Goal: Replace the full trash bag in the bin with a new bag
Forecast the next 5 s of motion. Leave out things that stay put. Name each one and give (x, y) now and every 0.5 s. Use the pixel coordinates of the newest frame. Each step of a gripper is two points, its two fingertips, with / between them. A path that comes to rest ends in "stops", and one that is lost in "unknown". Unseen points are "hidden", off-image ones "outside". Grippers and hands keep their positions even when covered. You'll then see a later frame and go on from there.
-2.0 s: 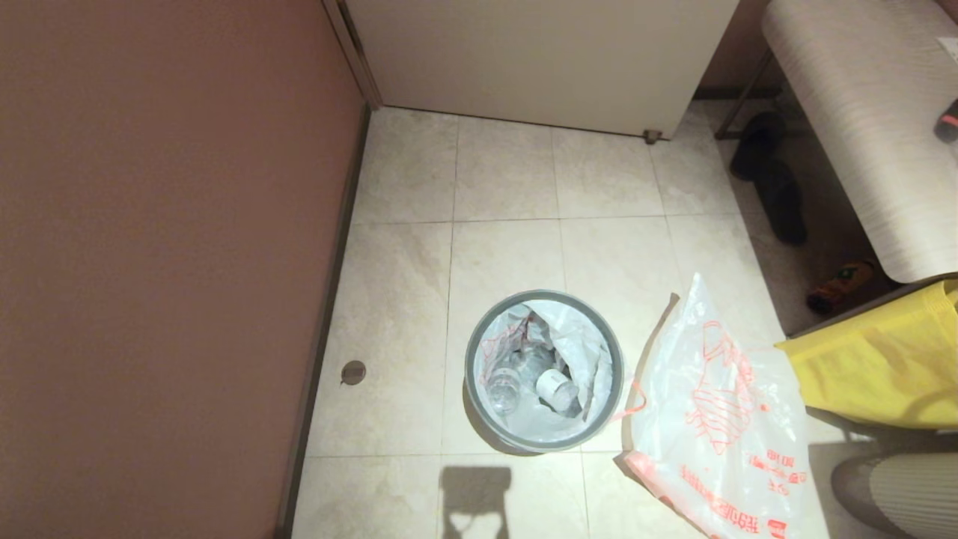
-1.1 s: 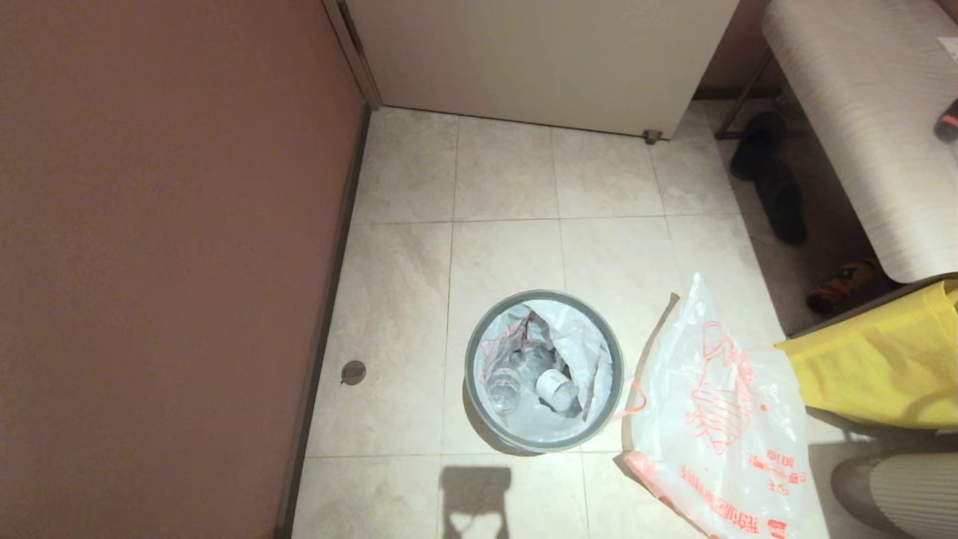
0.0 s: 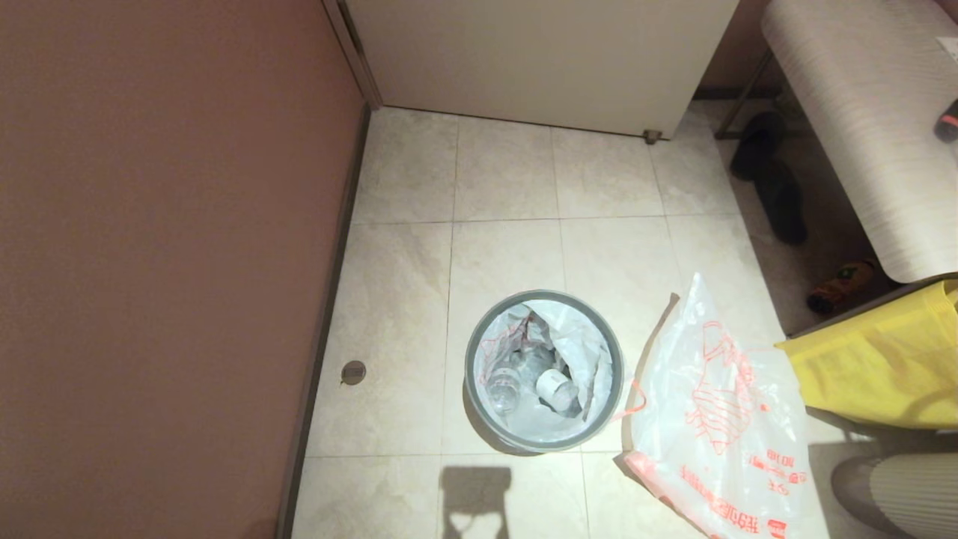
gray bin rim ring: (543, 370) (543, 370) (543, 370) (543, 370) (543, 370) (543, 370) (540, 368) (533, 363) (524, 353) (426, 329) (343, 362)
robot's left gripper: outside (7, 456)/(9, 456) (278, 385)/(280, 385) (412, 393)/(413, 393) (439, 373)/(460, 372) (435, 374)/(478, 374) (457, 372)/(458, 372) (451, 361)/(452, 361) (450, 352)/(452, 352) (347, 319)/(349, 319) (242, 373)/(244, 373)

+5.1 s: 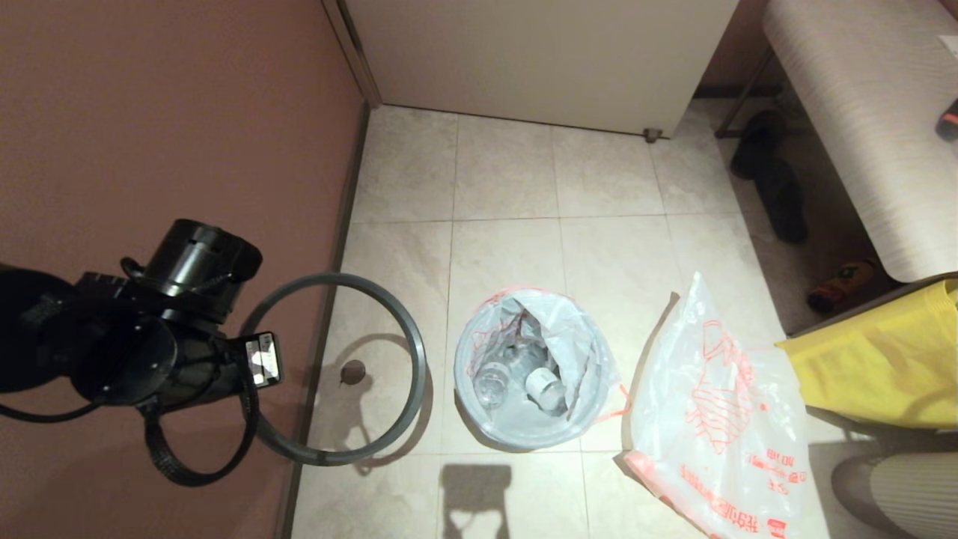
gray bin rim ring: (332, 368) (354, 405) (394, 409) (424, 413) (420, 419) stops
robot's left gripper: (242, 377)/(245, 377) (286, 404)/(287, 404) (347, 401)/(348, 401) (371, 409)/(373, 409) (359, 416)/(361, 416) (329, 418)/(363, 421) (325, 432)/(353, 435) (332, 391)/(334, 391) (115, 399)/(117, 398) outside outside

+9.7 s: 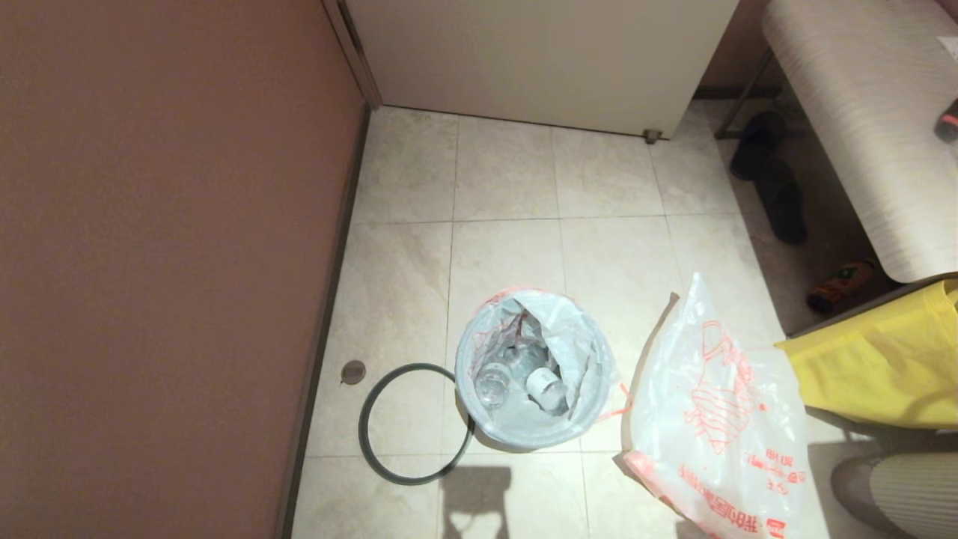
black round trash bin: (533, 371) (533, 371) (533, 371) (533, 371) (533, 371) (533, 371) (533, 371) (537, 370) (541, 367) (545, 362) (549, 356)
full white drawstring trash bag: (536, 368) (536, 368) (536, 368) (536, 368) (536, 368) (536, 368) (536, 368) (539, 366) (542, 364) (546, 360) (551, 355)
robot's right gripper: outside (823, 366)/(825, 366) (701, 368)/(702, 368) (645, 387)/(669, 385) (626, 389)/(664, 386) (625, 388)/(669, 384) (624, 399)/(671, 394) (611, 393)/(657, 388) (617, 364)/(668, 358) (627, 316)/(686, 308) (636, 298)/(698, 288)

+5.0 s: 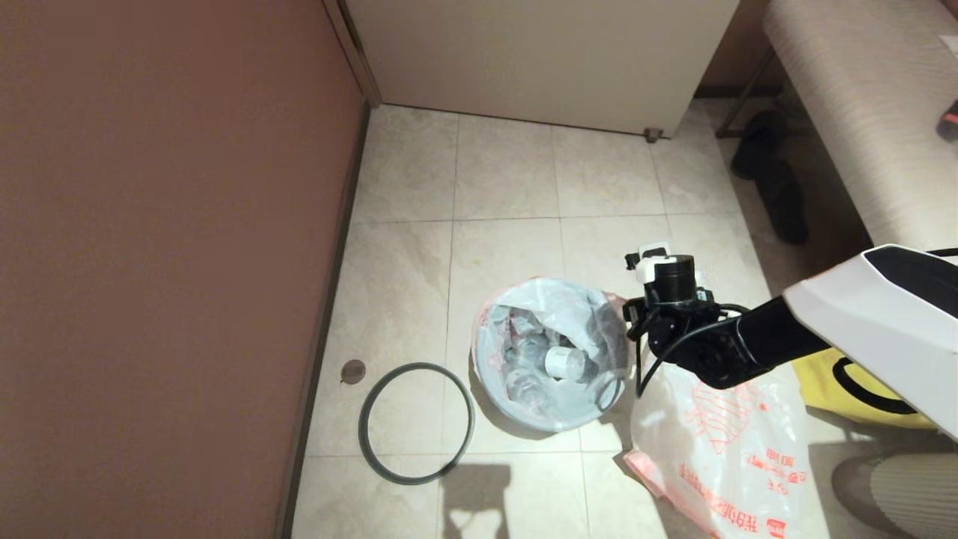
black round trash bin: (549, 356) (553, 353) (564, 349) (572, 350) stops
full white drawstring trash bag: (551, 355) (555, 352) (566, 347) (572, 347) (574, 349) (575, 351) (574, 354) (571, 356) (562, 353) (555, 341) (565, 304)
robot's right gripper: (636, 298)/(698, 288) (646, 297)/(701, 287) (670, 290)/(671, 289) (659, 309)/(660, 309) (634, 334)/(635, 334) (600, 348)/(601, 347) (547, 370)/(548, 370) (541, 341)/(543, 341) (554, 314)/(555, 315) (571, 283)/(573, 283) (644, 175)/(645, 176)

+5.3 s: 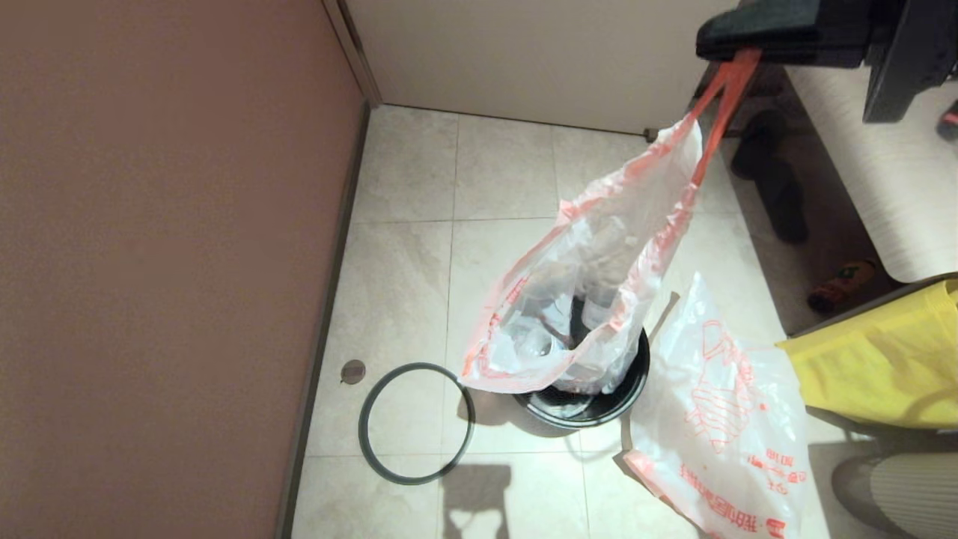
full white drawstring trash bag: (587, 275) (525, 217) (464, 159) (471, 176) (446, 172) (417, 237) (393, 297) (402, 325) (408, 344) (390, 359) (356, 371)
robot's right gripper: (696, 29)/(697, 31) outside outside outside outside outside (273, 116)/(275, 114) (323, 230)/(325, 228) (378, 295)/(379, 294) (419, 307)/(435, 288) (496, 324)/(535, 294)

